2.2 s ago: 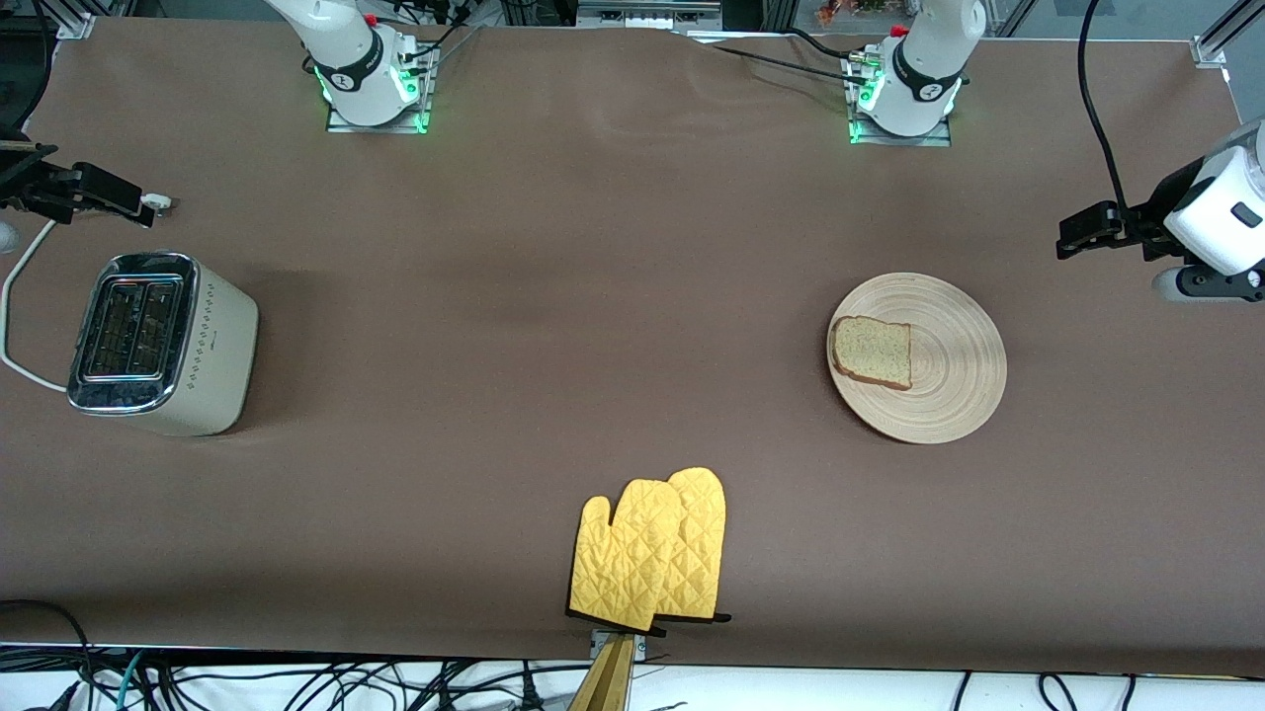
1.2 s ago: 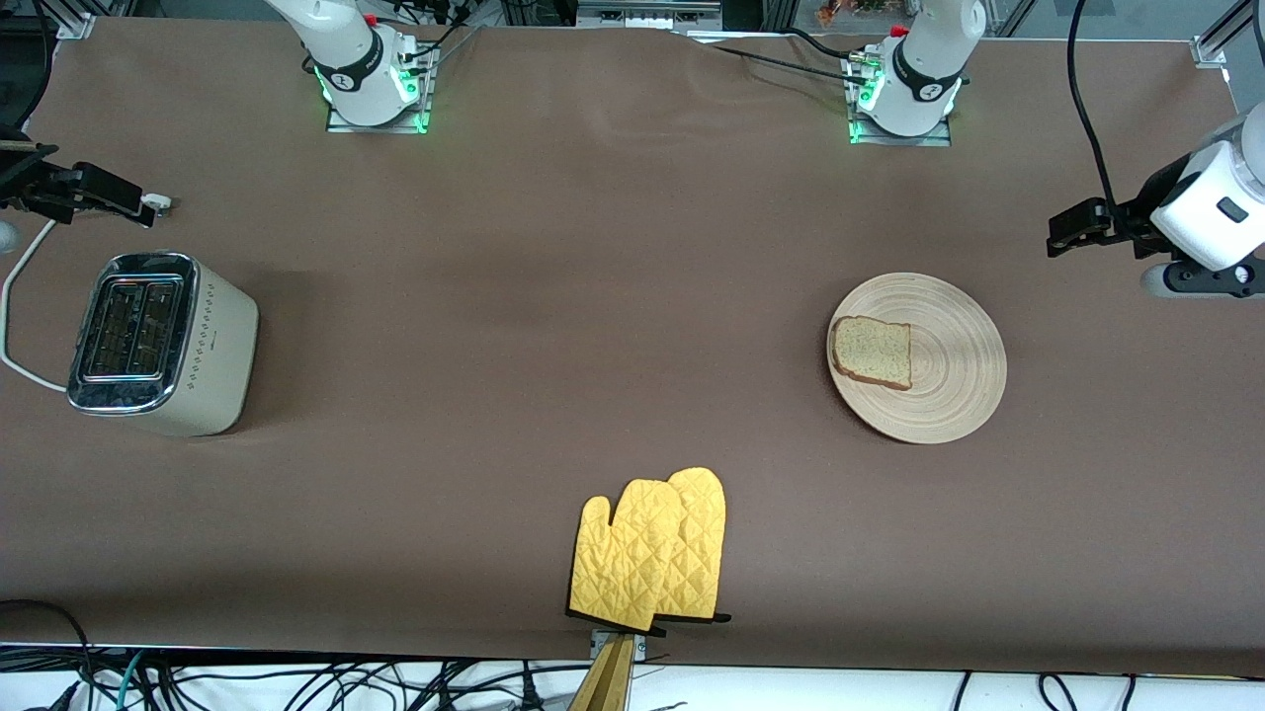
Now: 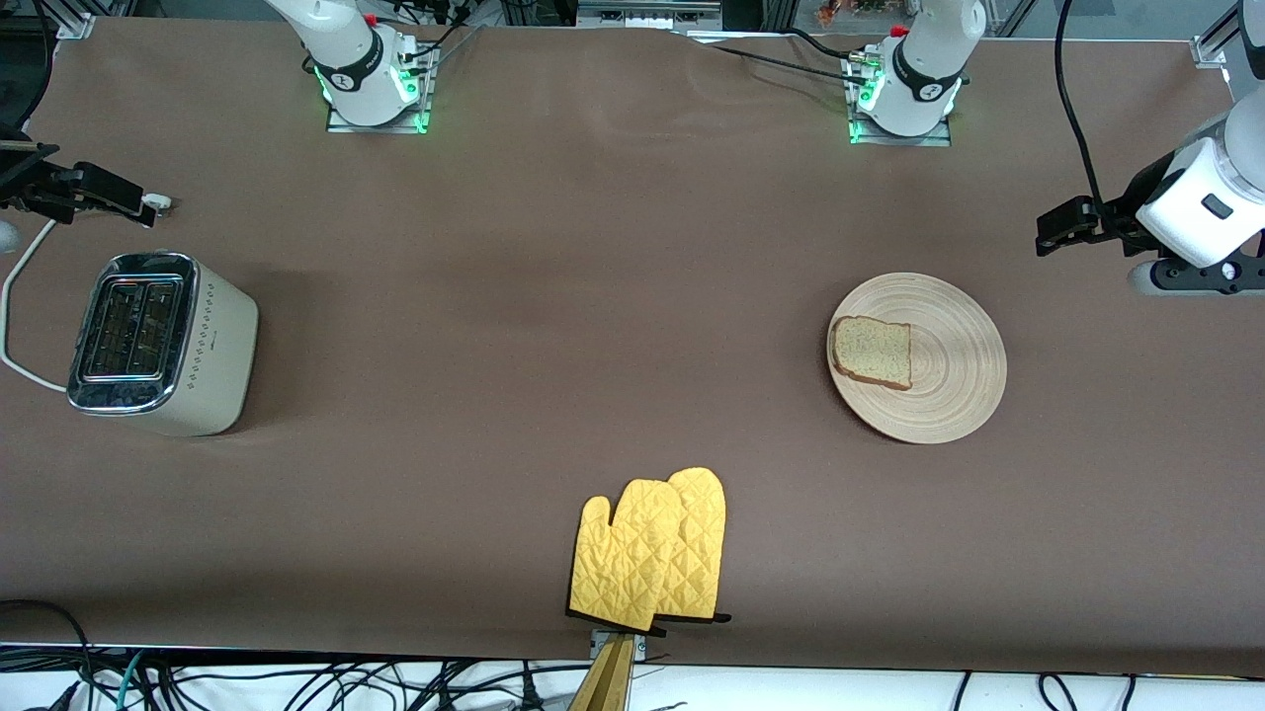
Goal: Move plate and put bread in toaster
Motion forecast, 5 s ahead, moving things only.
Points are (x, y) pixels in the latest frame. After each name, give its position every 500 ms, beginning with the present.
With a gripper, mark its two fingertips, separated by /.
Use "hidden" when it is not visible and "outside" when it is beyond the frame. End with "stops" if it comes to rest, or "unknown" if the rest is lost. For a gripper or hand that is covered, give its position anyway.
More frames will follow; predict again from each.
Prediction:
robot's left gripper: (1042, 247)/(1121, 246) (1043, 247)/(1122, 246) (1058, 249)/(1138, 248) (1063, 253)/(1143, 251) (1063, 253)/(1143, 252) (1039, 258)/(1119, 260) (1043, 258)/(1122, 259) (1025, 252)/(1105, 252) (1027, 272)/(1103, 269) (1055, 299)/(1115, 297) (1041, 309)/(1083, 311)

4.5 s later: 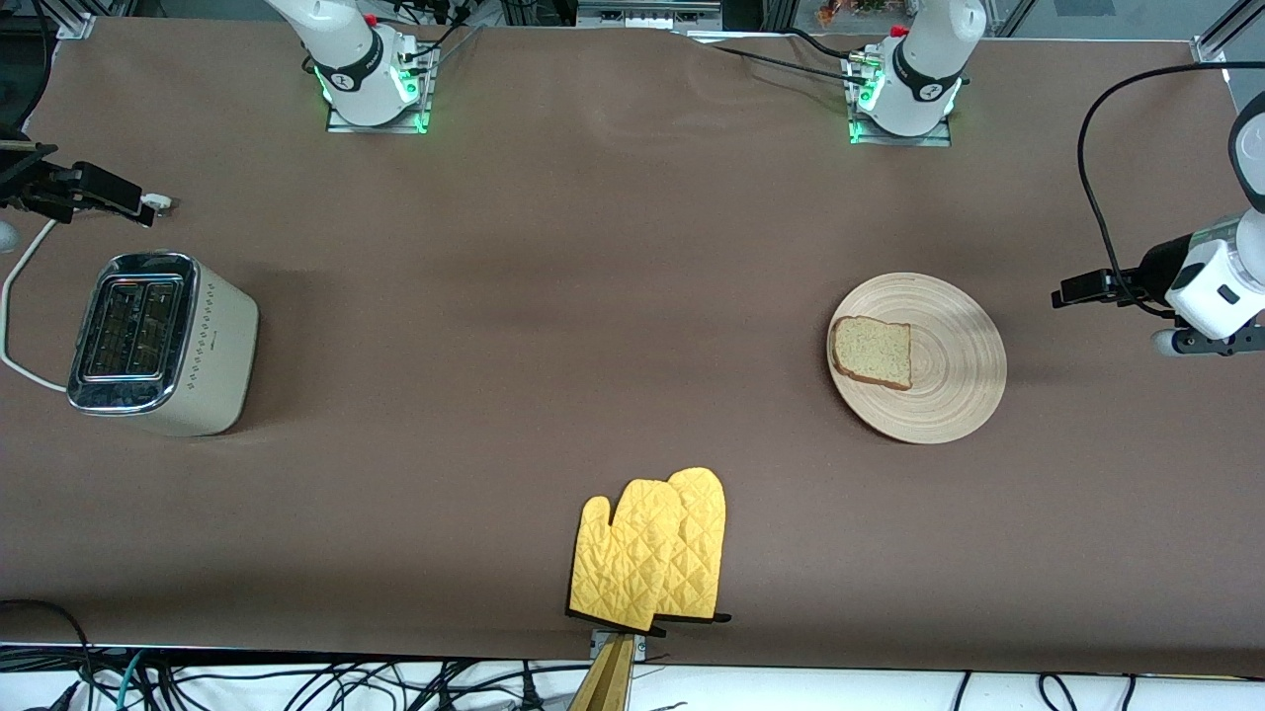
round wooden plate: (917, 357) (917, 357) (917, 357) (917, 357) (917, 357) (913, 359) (909, 357) (882, 355) (836, 351) (780, 356) (717, 372)
slice of bread: (872, 352) (872, 352) (872, 352) (872, 352) (872, 352) (869, 351) (865, 347) (840, 341) (795, 337) (739, 343) (676, 363)
robot's left gripper: (1056, 300)/(1114, 298) (1039, 311)/(1078, 313) (998, 322)/(1023, 330) (981, 330)/(1000, 338) (969, 335)/(986, 342) (965, 345)/(971, 349) (963, 349)/(966, 352) (937, 349)/(940, 352) (894, 349)/(897, 351) (851, 347)/(852, 349) (784, 360)/(785, 362)

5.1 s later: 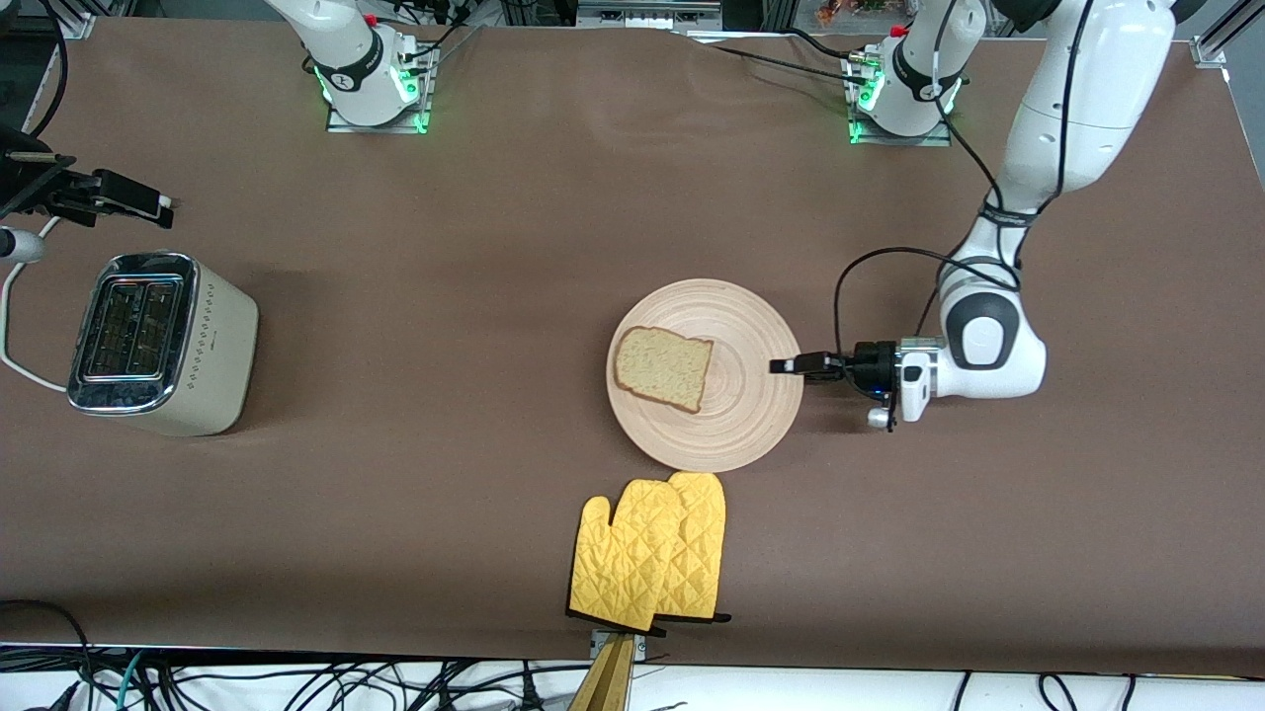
round wooden plate: (704, 375) (642, 375) (596, 368) stops
slice of bread: (662, 367) (601, 370) (559, 366) stops
robot's left gripper: (771, 366)/(772, 367) (707, 365)/(710, 366) (661, 355)/(664, 356) (653, 355)/(657, 357) (680, 377)/(699, 378) (779, 369)/(809, 383) (951, 332)/(1002, 366) (991, 325)/(1051, 359) (1094, 269)/(1169, 302) (1063, 205)/(1141, 228) (1047, 223)/(1127, 233)

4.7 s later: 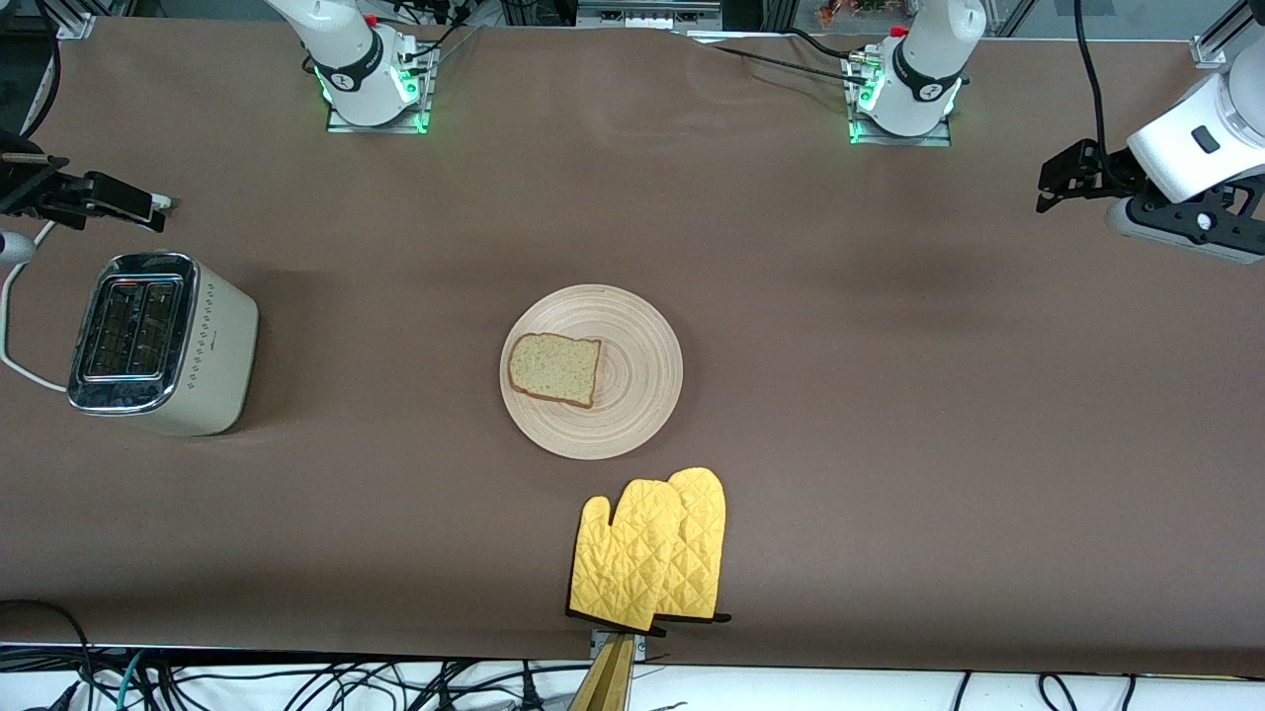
robot's left gripper: (1044, 205)/(1122, 226) (1057, 232)/(1136, 237) (1059, 230)/(1135, 230) (1059, 228)/(1135, 228) (1057, 228)/(1133, 228) (1055, 240)/(1132, 241) (1027, 252)/(1105, 256) stops
robot's right gripper: (86, 222)/(159, 224) (86, 222)/(158, 224) (86, 222)/(158, 224) (86, 222)/(158, 224) (85, 224)/(158, 226) (85, 225)/(158, 227) (136, 238)/(207, 235) (284, 288)/(346, 283) (423, 324)/(482, 327) (494, 357)/(541, 361) (505, 364)/(541, 366)

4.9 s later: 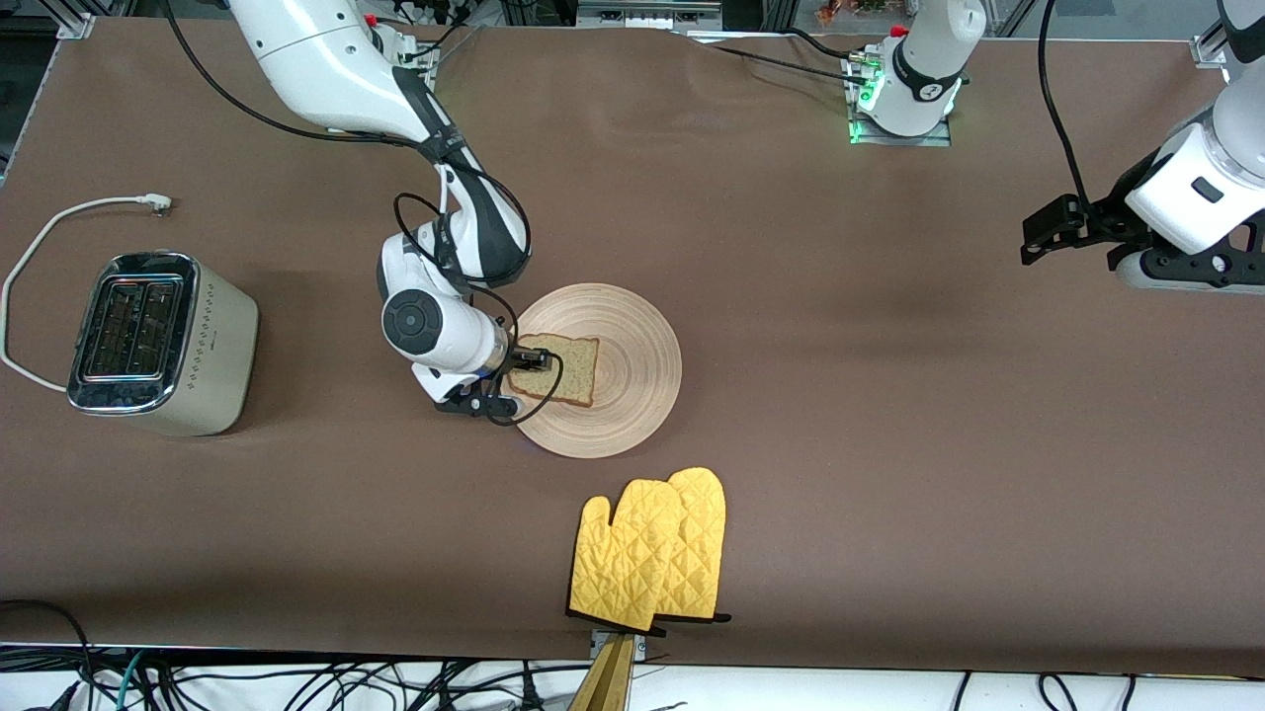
slice of bread: (553, 369) (558, 371) (559, 370) (518, 359) (397, 325) (243, 258) (158, 278) (103, 301) (115, 325) (135, 337) (146, 337)
robot's right gripper: (505, 363)/(541, 366) (516, 366)/(526, 367) (521, 366)/(523, 366) (489, 351)/(491, 351) (357, 319)/(359, 319) (183, 247)/(186, 247) (63, 244)/(67, 244) (29, 294)/(33, 294) (44, 315)/(48, 315) (25, 320)/(84, 322) (51, 301)/(137, 307)

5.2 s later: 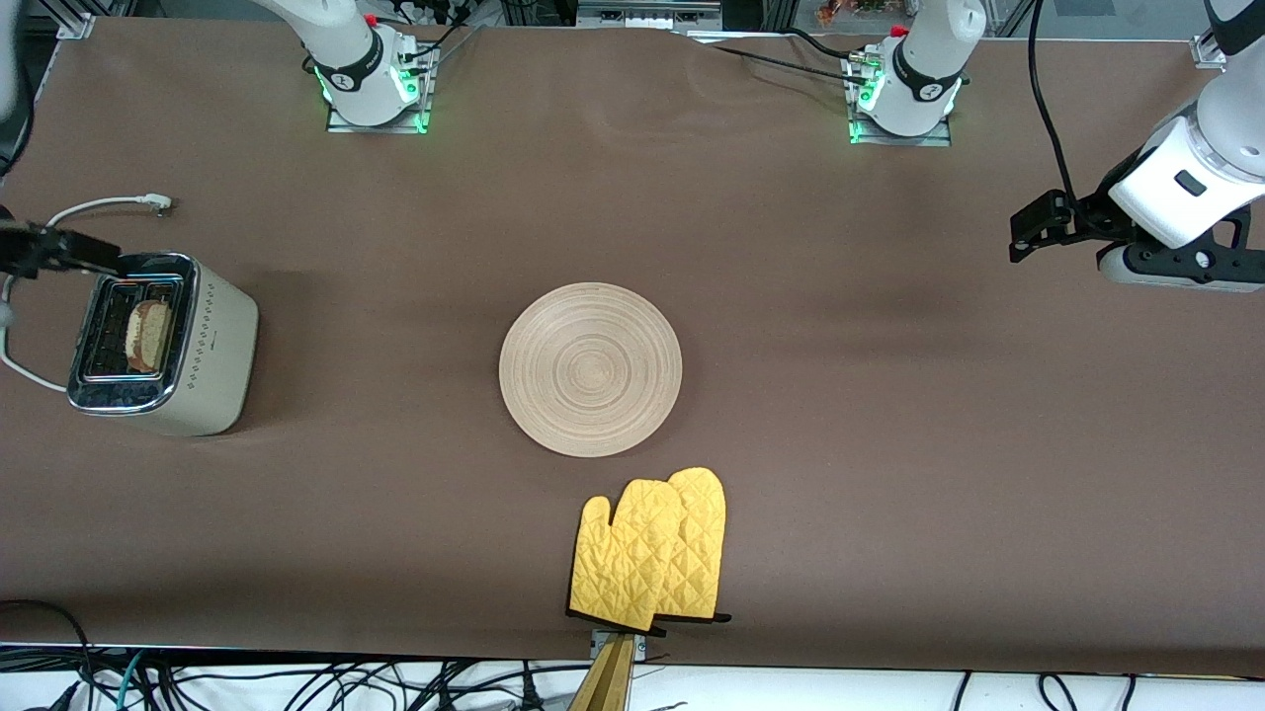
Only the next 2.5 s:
robot's right gripper: (39, 270)/(122, 271) (28, 192)/(113, 183) (39, 198)/(123, 189) (33, 199)/(120, 191) (55, 198)/(136, 192) (66, 201)/(147, 197)

